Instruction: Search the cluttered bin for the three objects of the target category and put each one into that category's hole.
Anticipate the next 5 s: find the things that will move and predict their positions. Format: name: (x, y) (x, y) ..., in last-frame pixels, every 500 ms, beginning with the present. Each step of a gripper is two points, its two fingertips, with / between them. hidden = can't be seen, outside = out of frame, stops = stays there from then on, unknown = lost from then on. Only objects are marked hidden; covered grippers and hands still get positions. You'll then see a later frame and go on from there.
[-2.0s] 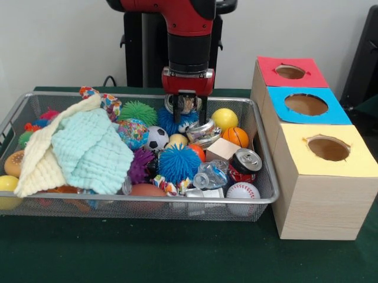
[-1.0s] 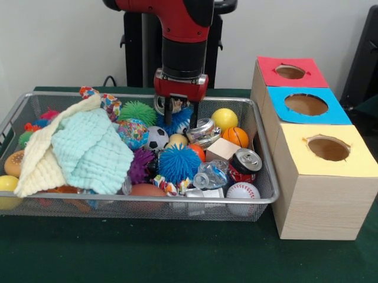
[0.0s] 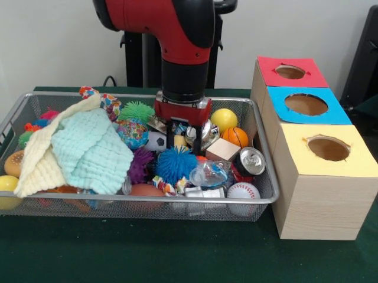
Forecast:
gripper: (191, 153)/(172, 150) (196, 174)/(176, 170) (196, 171)/(177, 166) (189, 159)/(169, 153) (181, 155)/(161, 149) (185, 153)/(166, 148) (188, 148)/(170, 144) (187, 158)/(169, 153) (186, 160)/(168, 155) (181, 159)/(177, 158) (178, 156)/(174, 155)

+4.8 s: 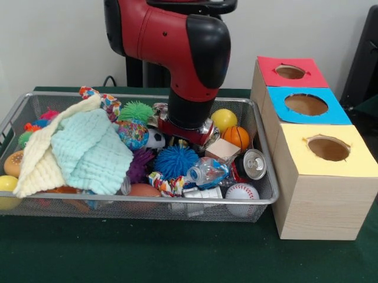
pale yellow plush toy: (180, 146) (180, 130) (180, 112) (208, 79) (269, 36) (293, 37) (281, 71) (275, 69) (280, 57) (290, 53) (298, 51)
gripper: (180, 159)/(176, 158) (177, 147)/(173, 146) (180, 125)/(176, 123) (203, 97)/(199, 96) (271, 47)/(267, 46) (294, 52)/(290, 51) (279, 86)/(275, 85) (272, 82)/(268, 80) (277, 61)/(273, 59) (287, 61)/(283, 59) (296, 58)/(293, 56)

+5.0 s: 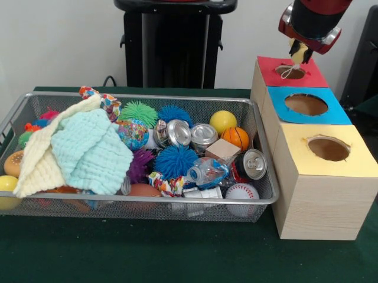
pale yellow plush toy: (298, 51) (299, 53) (297, 51) (297, 50) (297, 50) (293, 58) hidden hidden hidden hidden hidden
gripper: (297, 58)/(293, 56) (297, 60)/(293, 58) (293, 59)/(290, 57) (294, 55)/(290, 53) (294, 55)/(291, 53) (298, 60)/(285, 52) (297, 74)/(280, 64) (298, 77)/(281, 68) (304, 70)/(286, 61) (298, 82)/(278, 72) (240, 139)/(218, 128)

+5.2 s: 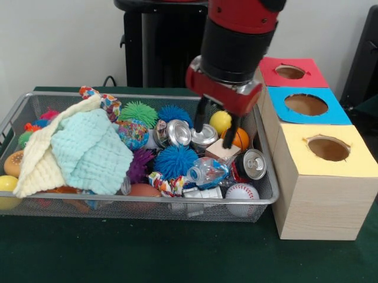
blue spiky ball: (175, 163) (175, 163) (175, 163) (174, 167) (174, 167) (174, 165) (174, 162) (178, 158) (182, 157) stops
crumpled colorful paper: (168, 185) (168, 185) (168, 185) (168, 186) (167, 186) (167, 183) (171, 179) (190, 169) (195, 167) stops
crushed clear plastic bottle: (209, 173) (209, 173) (209, 173) (209, 174) (209, 170) (210, 165) (213, 160) (220, 148) (226, 139) stops
gripper: (219, 143)/(197, 132) (182, 151)/(162, 139) (177, 178)/(158, 167) (180, 192)/(162, 181) (179, 186)/(160, 176) (177, 175)/(159, 165) (177, 168)/(159, 158) (186, 149)/(168, 139) (197, 129)/(179, 119) (200, 131)/(182, 121) (187, 139)/(167, 129)

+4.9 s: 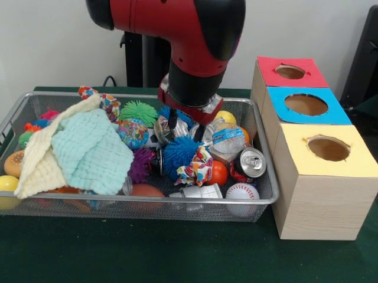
mint green cloth: (92, 152) (92, 152) (92, 152) (89, 153) (81, 154) (78, 156) (81, 156) (94, 130) (115, 103) (139, 85) (159, 69)
crumpled polka-dot paper: hidden hidden hidden hidden hidden hidden hidden (97, 145) (131, 108) (153, 86) (172, 67)
gripper: (190, 138)/(171, 129) (165, 148)/(144, 137) (124, 169)/(103, 156) (105, 170)/(86, 157) (96, 166)/(77, 152) (77, 162)/(75, 161) (81, 161)/(81, 161) (102, 120)/(102, 120) (122, 70)/(122, 70) (143, 43)/(143, 43) (161, 23)/(161, 23)

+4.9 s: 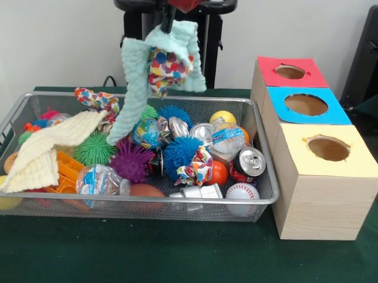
mint green cloth: (155, 72) (193, 46) (217, 52) (226, 89) (215, 124) (216, 148) (218, 160) stops
crumpled polka-dot paper: (168, 70) (205, 48) (234, 48) (240, 82) (228, 123) hidden hidden hidden hidden hidden hidden
gripper: (161, 23)/(161, 23) (202, 0)/(202, 0) (229, 2)/(229, 2) (228, 40)/(228, 40) (222, 81)/(215, 78) (224, 93)/(201, 83) (199, 120)/(174, 110) (156, 140)/(134, 128) (119, 132)/(100, 118) (115, 119)/(99, 105) (125, 125)/(111, 112)

